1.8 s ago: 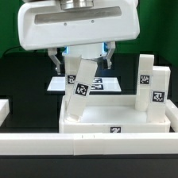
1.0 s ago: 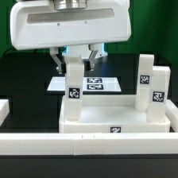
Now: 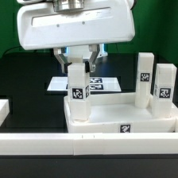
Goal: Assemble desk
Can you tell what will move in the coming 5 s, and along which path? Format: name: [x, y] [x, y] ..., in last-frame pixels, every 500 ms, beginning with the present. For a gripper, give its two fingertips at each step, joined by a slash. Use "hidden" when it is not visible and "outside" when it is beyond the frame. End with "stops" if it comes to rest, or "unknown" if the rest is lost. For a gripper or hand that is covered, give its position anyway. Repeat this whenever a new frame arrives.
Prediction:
white desk top with attached legs: [120, 107] [122, 110] stops
gripper: [69, 72]/[85, 71] [72, 73]/[84, 73] [79, 72]/[85, 73] [72, 73]/[94, 73] [67, 74]/[99, 72] [70, 79]/[106, 75] [68, 80]/[101, 75] [74, 78]/[89, 76] [73, 78]/[89, 77] [75, 78]/[90, 79] [79, 78]/[89, 80]

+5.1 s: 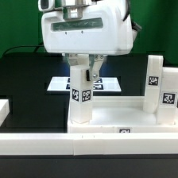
gripper: [79, 78]/[89, 80] [66, 78]/[98, 79] [66, 78]/[102, 76] [67, 78]/[99, 73] [68, 78]/[94, 73] [74, 77]/[88, 74] [76, 77]/[91, 77] [79, 76]/[91, 78] [71, 76]/[97, 79] [65, 77]/[100, 76] [68, 78]/[101, 74]

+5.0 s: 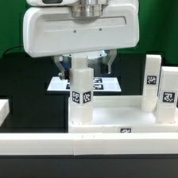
gripper: [68, 78]/[101, 74] [65, 79]/[92, 72] [72, 77]/[84, 74] [73, 76]/[88, 75] [78, 76]/[93, 77] [82, 76]/[93, 78] [69, 74]/[98, 78] [67, 76]/[103, 75] [70, 76]/[104, 73] [70, 77]/[96, 72] [76, 76]/[89, 74]

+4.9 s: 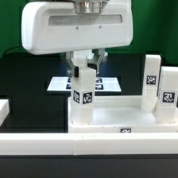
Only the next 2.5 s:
white desk leg: [83, 96] [82, 96] [76, 95] [75, 95] [73, 95] [72, 95]
white desk top with attached legs: [122, 110] [122, 110] [119, 112] [118, 112] [117, 112] [117, 112]
gripper: [76, 76]/[89, 74] [75, 75]/[91, 74] [69, 74]/[85, 75] [65, 73]/[80, 75] [70, 47]/[103, 49] [73, 47]/[107, 49]

